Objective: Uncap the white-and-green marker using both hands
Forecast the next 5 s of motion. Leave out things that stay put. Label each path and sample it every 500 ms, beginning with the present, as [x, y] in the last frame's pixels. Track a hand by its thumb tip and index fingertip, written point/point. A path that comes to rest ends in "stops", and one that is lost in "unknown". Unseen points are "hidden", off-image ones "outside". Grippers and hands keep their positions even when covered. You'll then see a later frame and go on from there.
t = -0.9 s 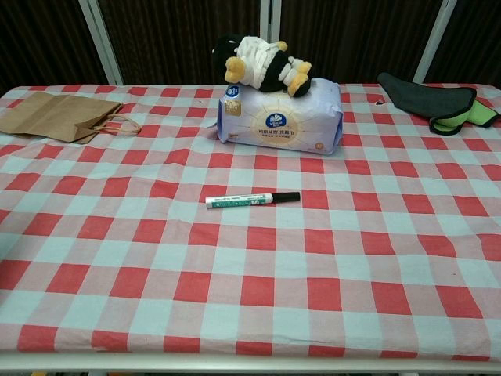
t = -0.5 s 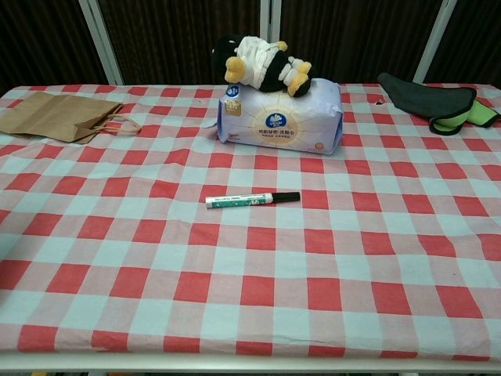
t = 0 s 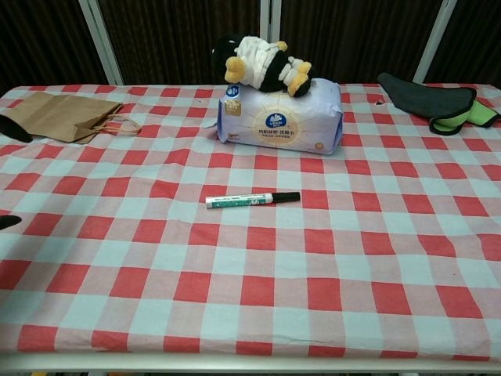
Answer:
white-and-green marker: [247, 200] [247, 200] [247, 200] [247, 200] [247, 200] [247, 200] [251, 190] [279, 174] [298, 158] [301, 152] [302, 153]
black marker cap: [286, 197] [286, 197] [286, 197] [286, 197] [286, 197] [286, 197] [292, 182] [322, 166] [341, 152] [346, 145] [347, 146]
left robot hand: [20, 220]/[31, 140] [139, 198]/[149, 142] [191, 205]/[201, 164] [233, 209]/[241, 183] [228, 211]/[234, 190] [225, 212]/[231, 195] [234, 204]/[238, 185] [258, 190]/[262, 170] [274, 174]/[278, 155] [277, 168]/[282, 149] [278, 170]/[282, 150]
right robot hand: outside outside outside outside outside outside outside [467, 177]/[438, 122] [384, 161]/[363, 124] [353, 157]/[338, 131] [346, 157]/[336, 139]

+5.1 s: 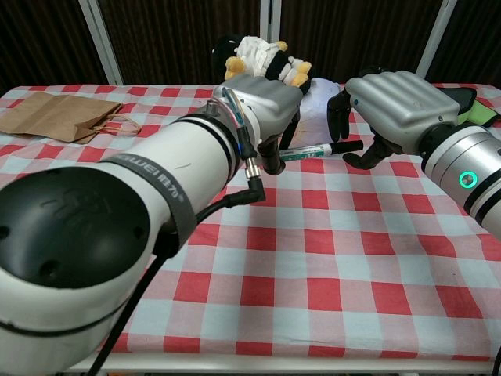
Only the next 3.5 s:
white-and-green marker: [302, 154] [303, 153] [292, 150] [268, 159] [242, 182] [236, 208] stops
black marker cap: [347, 146] [348, 147] [356, 144] [371, 154] [373, 177] [367, 197] stops
left robot hand: [278, 170]/[282, 150] [280, 168]/[284, 149] [271, 165]/[275, 146] [246, 174]/[250, 155] [220, 193]/[227, 174] [214, 205]/[225, 175] [182, 142]/[185, 103] outside
right robot hand: [344, 157]/[336, 140] [344, 155]/[335, 143] [354, 152]/[353, 142] [369, 161]/[380, 155] [372, 185]/[378, 174] [374, 211]/[354, 172] [431, 181]/[414, 133] outside

